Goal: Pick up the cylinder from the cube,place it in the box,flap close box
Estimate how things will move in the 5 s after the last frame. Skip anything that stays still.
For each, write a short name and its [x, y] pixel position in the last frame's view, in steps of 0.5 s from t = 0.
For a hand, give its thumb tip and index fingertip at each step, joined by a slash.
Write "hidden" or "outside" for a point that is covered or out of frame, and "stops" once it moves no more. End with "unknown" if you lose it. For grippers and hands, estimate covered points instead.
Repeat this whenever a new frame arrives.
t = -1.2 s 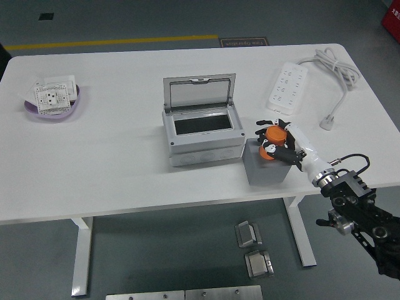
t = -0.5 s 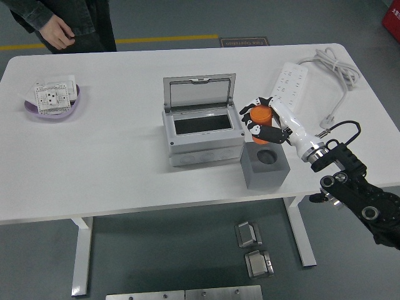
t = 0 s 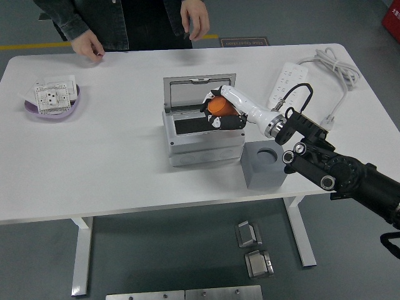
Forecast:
orange cylinder: [224, 109] [214, 102] [215, 115] [210, 118] [200, 124] [194, 126] stops
transparent hinged box lid: [199, 92] [199, 92] [199, 92] [199, 92] [199, 92] [199, 92] [199, 92] [199, 93] [200, 96] [202, 104] [203, 114]
white and black robot hand: [209, 118]/[201, 111] [198, 111]/[191, 104] [200, 125]/[191, 119] [197, 126]/[184, 109] [200, 128]/[185, 93] [185, 91]/[168, 50] [180, 68]/[168, 31] [197, 78]/[189, 47] [206, 93]/[198, 64] [201, 114]/[189, 85] [199, 131]/[184, 101]
human hand on the left: [103, 53]/[100, 60] [108, 17]/[96, 29] [117, 20]/[106, 34] outside outside outside outside outside outside outside outside
human hand on the right: [186, 32]/[191, 39] [191, 77]/[196, 87] [191, 80]/[197, 94] [192, 78]/[198, 97] stops

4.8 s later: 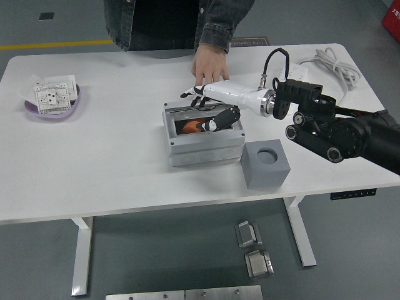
transparent hinged box lid: [202, 111] [203, 120] stops
white and black robot hand: [196, 126]/[181, 96] [203, 137]/[188, 108] [251, 125]/[239, 92] [274, 118]/[274, 91] [324, 112]/[320, 77] [332, 115]/[320, 82] [335, 107]/[320, 76] [340, 95]/[325, 63] [350, 86]/[337, 56] [360, 83]/[348, 52] [364, 81]/[352, 51]
human hand on the right: [194, 77]/[198, 97] [194, 81]/[198, 101] [151, 53]/[156, 59] outside outside outside outside outside outside outside outside

